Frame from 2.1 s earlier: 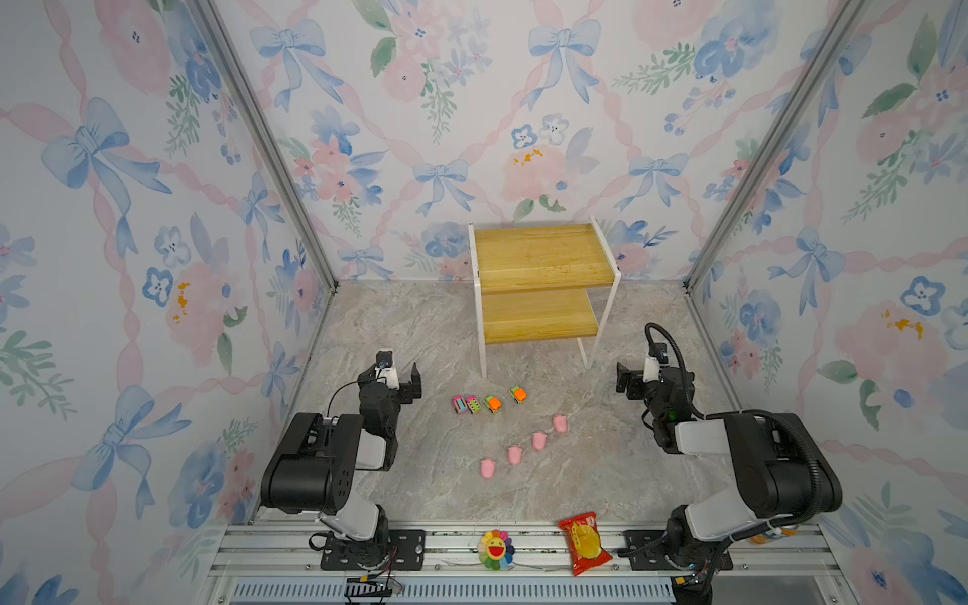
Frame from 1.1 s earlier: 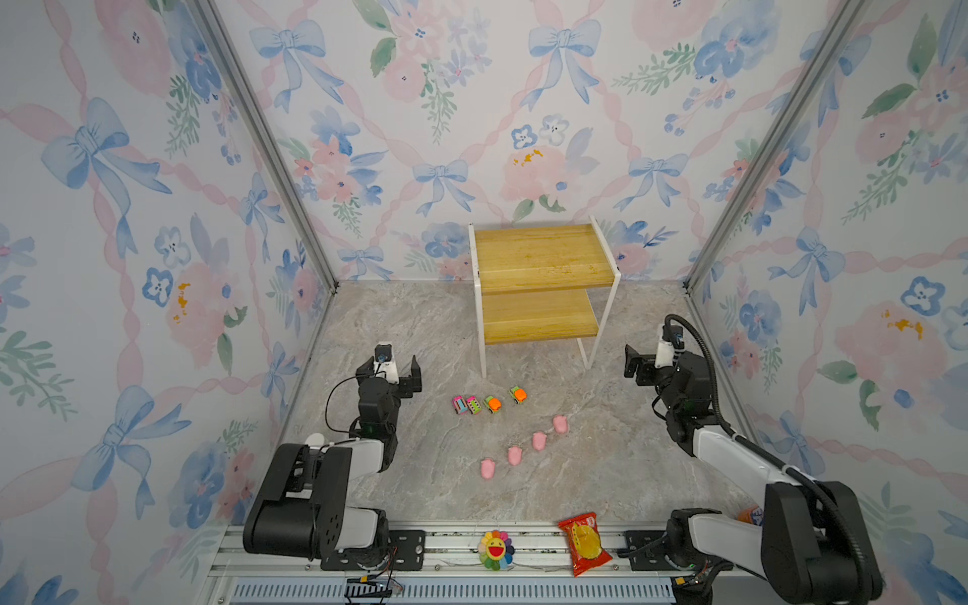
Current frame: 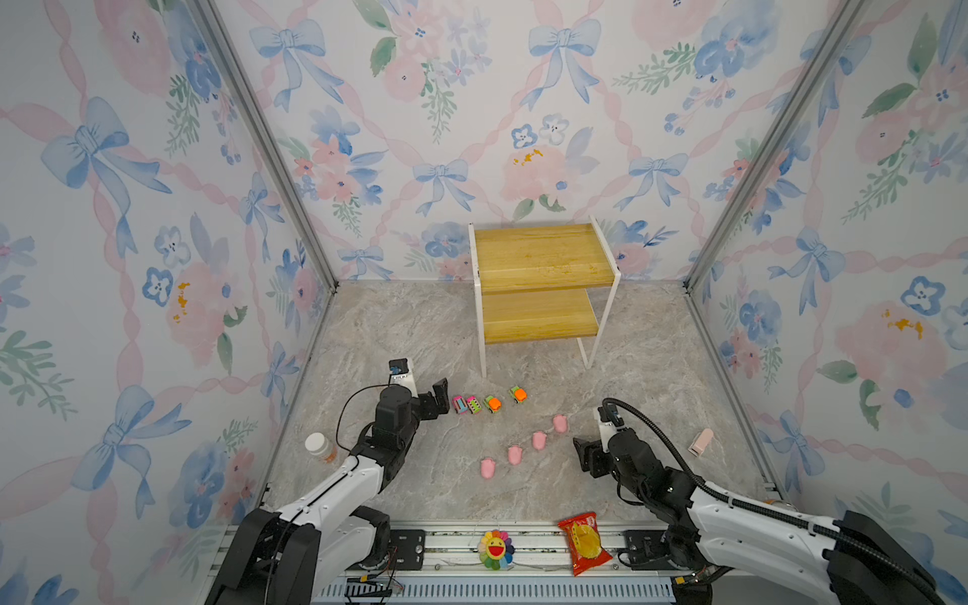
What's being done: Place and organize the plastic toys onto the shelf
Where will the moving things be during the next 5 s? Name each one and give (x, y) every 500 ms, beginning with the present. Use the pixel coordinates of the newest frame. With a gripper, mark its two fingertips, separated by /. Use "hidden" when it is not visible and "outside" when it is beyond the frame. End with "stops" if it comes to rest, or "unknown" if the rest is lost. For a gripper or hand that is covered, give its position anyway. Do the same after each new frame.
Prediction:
pink toy pig: (560, 423) (560, 423) (560, 423) (561, 422) (563, 419) (564, 418) (573, 402) (589, 353) (580, 324) stops
right gripper: (573, 439)/(605, 433) (562, 438)/(594, 432) (551, 431)/(579, 423) (552, 427)/(577, 420) (555, 422)/(572, 418) (558, 422)/(573, 418) (567, 406)/(582, 402) (581, 356)/(598, 353) (573, 327)/(589, 325) stops

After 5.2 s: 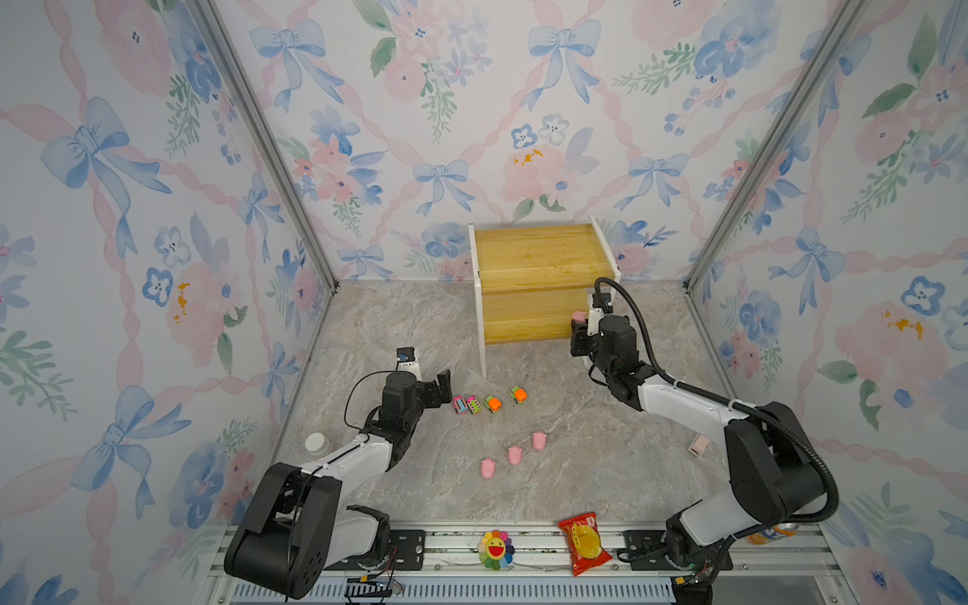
right gripper: (572, 321)/(588, 321) (569, 320)/(586, 319) (565, 319)/(589, 319) (566, 325)/(597, 325) (571, 368)/(602, 363) (561, 418)/(590, 408) (541, 449)/(569, 437) (530, 445)/(556, 434) (535, 439)/(556, 430) (555, 433)/(573, 428) (553, 435)/(574, 429)

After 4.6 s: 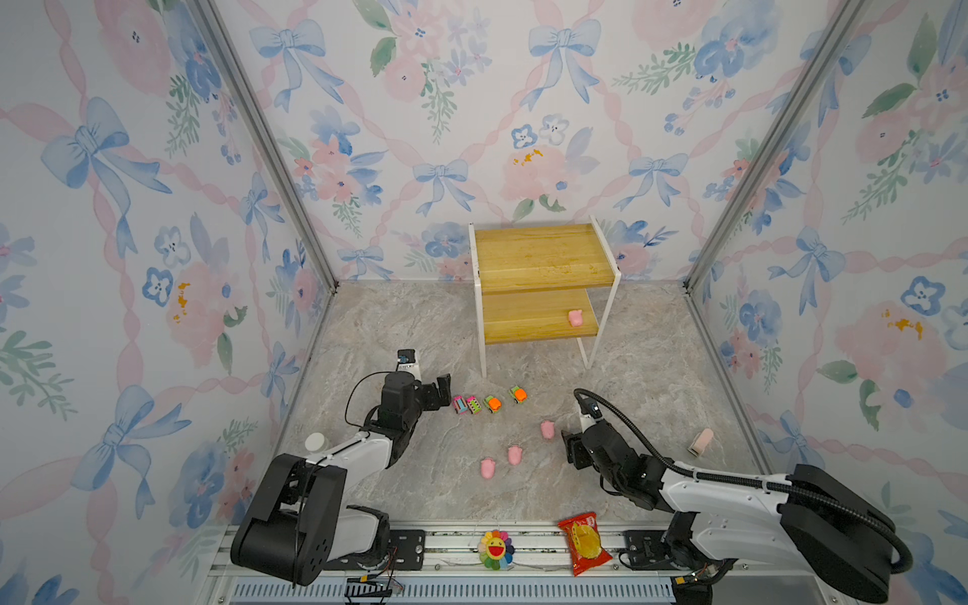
pink toy pig: (548, 430) (548, 430) (548, 430) (551, 427) (551, 426) (550, 412) (549, 383) (558, 329) (551, 325) stops
right gripper: (561, 433)/(581, 428) (550, 436)/(571, 430) (541, 437)/(564, 430) (543, 431)/(562, 425) (544, 432)/(560, 426) (544, 418)/(560, 412) (544, 391)/(560, 385) (552, 334)/(567, 331) (545, 329)/(560, 327) stops

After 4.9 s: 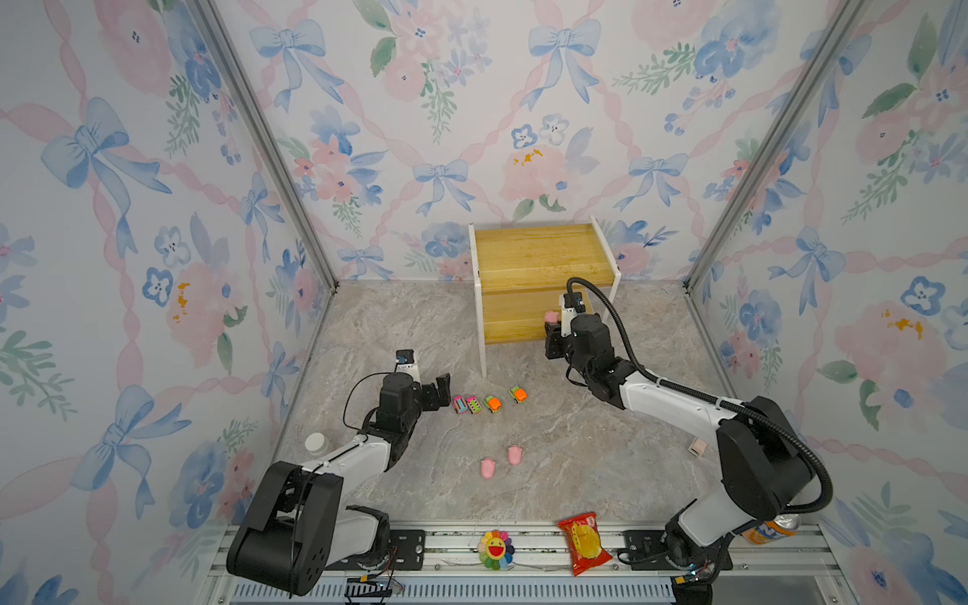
right gripper: (544, 322)/(560, 321) (543, 321)/(558, 321) (541, 321)/(558, 321) (544, 327)/(565, 325) (545, 347)/(569, 341) (544, 401)/(569, 392) (532, 449)/(554, 437) (518, 464)/(539, 450) (512, 471)/(533, 456) (512, 464)/(529, 451) (517, 453)/(532, 441)

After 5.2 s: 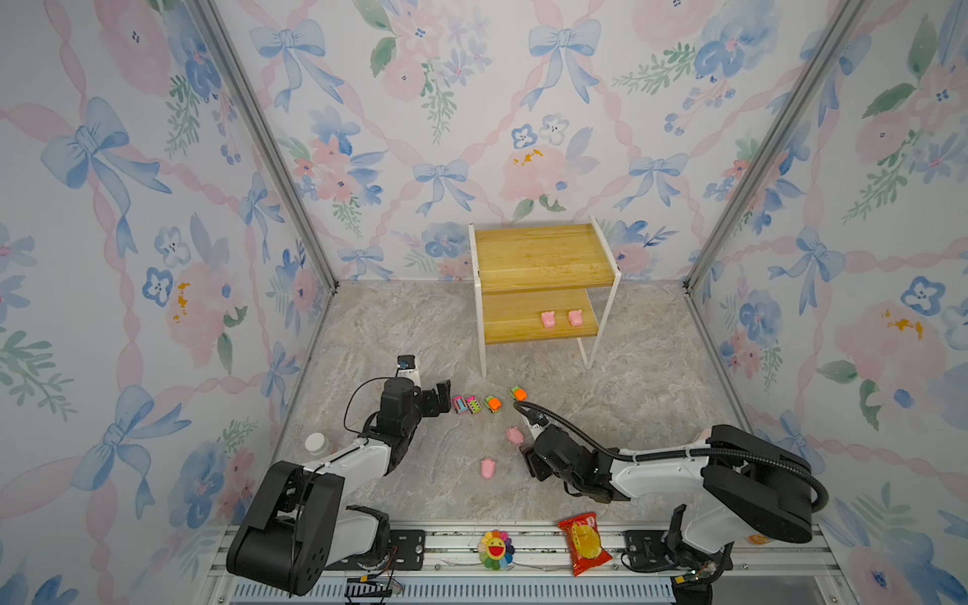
pink toy pig: (516, 436) (516, 436) (516, 436) (516, 436) (517, 436) (517, 436) (514, 393) (523, 348) (523, 328) (511, 324) (511, 324)
right gripper: (519, 449)/(534, 437) (514, 449)/(532, 434) (507, 443)/(526, 431) (510, 442)/(526, 431) (512, 442)/(525, 432) (514, 442)/(526, 433) (509, 400)/(523, 392) (517, 354)/(532, 348) (520, 333)/(533, 329) (517, 330)/(532, 325) (505, 330)/(525, 324)

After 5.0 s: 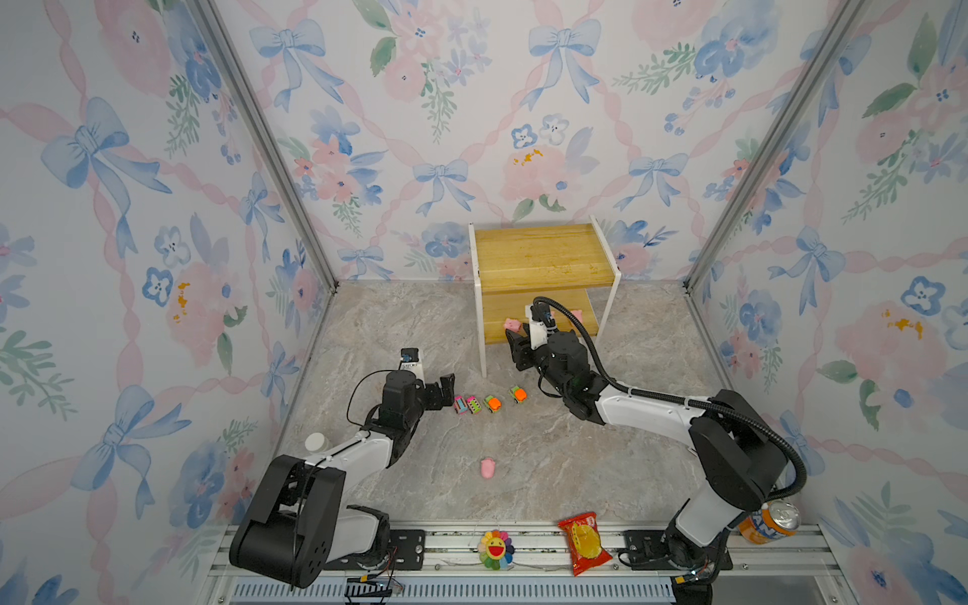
pink toy pig: (511, 324) (511, 324) (513, 322) (513, 322) (520, 340) (548, 416) hidden (552, 452) (550, 452) (549, 454) hidden
right gripper: (505, 330)/(525, 324) (504, 328)/(522, 321) (505, 325)/(520, 319) (506, 325)/(520, 319) (517, 343)/(529, 336) (543, 416)/(555, 411) (546, 433)/(558, 430) (547, 447)/(560, 442) (546, 453)/(560, 447) (546, 460)/(563, 451) (544, 458)/(560, 463)

